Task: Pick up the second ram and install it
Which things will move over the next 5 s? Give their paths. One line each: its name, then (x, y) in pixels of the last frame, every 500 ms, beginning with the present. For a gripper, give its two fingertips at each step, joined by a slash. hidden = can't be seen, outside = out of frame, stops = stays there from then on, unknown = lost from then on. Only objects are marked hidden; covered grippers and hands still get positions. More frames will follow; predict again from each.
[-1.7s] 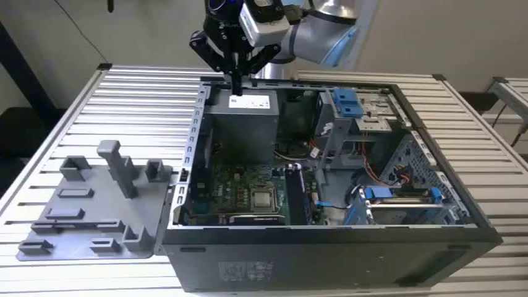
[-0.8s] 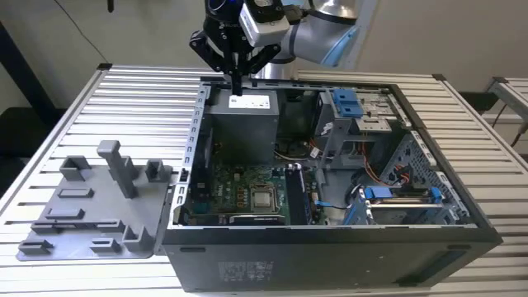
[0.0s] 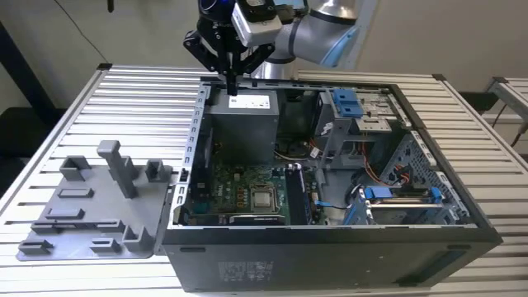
gripper: (233, 92)/(233, 92) (226, 92)/(226, 92) (217, 92)/(216, 91) (207, 91)/(207, 91) (199, 91)/(199, 91) (189, 91)/(189, 91) (182, 91)/(181, 91) (174, 91)/(174, 91) (166, 91)/(165, 91) (160, 91)/(159, 91) (154, 91)/(153, 91)

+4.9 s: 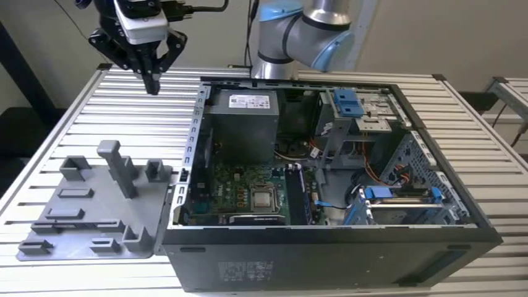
gripper: (155, 91)/(155, 91) (149, 91)/(149, 91) (143, 91)/(143, 91) (138, 91)/(138, 91) (133, 91)/(132, 91) (128, 91)/(127, 91) (121, 91)/(121, 91) (115, 91)/(114, 91) (108, 91)/(108, 91) (102, 91)/(102, 91) (101, 91)/(101, 91)

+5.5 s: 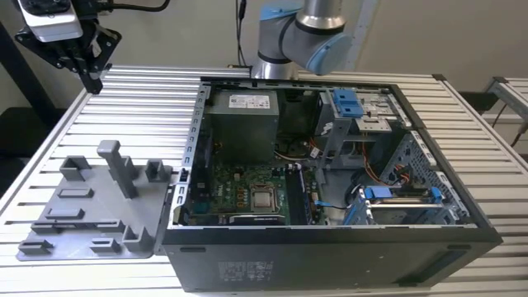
gripper: (96, 91)/(96, 91) (86, 91)/(86, 91) (75, 91)/(74, 91) (67, 91)/(67, 91) (67, 91)/(67, 91) (65, 93)/(65, 93) (62, 97)/(62, 97) (58, 102)/(58, 102) (55, 108)/(54, 108) (52, 112)/(51, 112) (49, 116)/(49, 116)

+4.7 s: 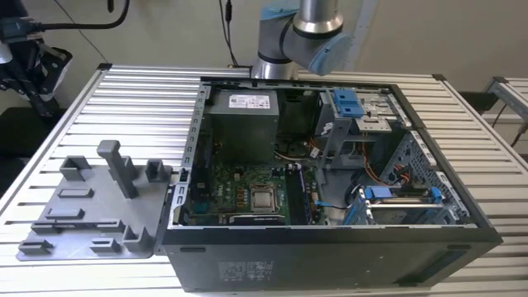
gripper: (51, 113)/(50, 113) (47, 119)/(47, 119) (44, 124)/(43, 124) (40, 130)/(39, 130) (36, 136)/(35, 136) (33, 141)/(33, 141) (31, 147)/(31, 147) (31, 148)/(30, 148) stops

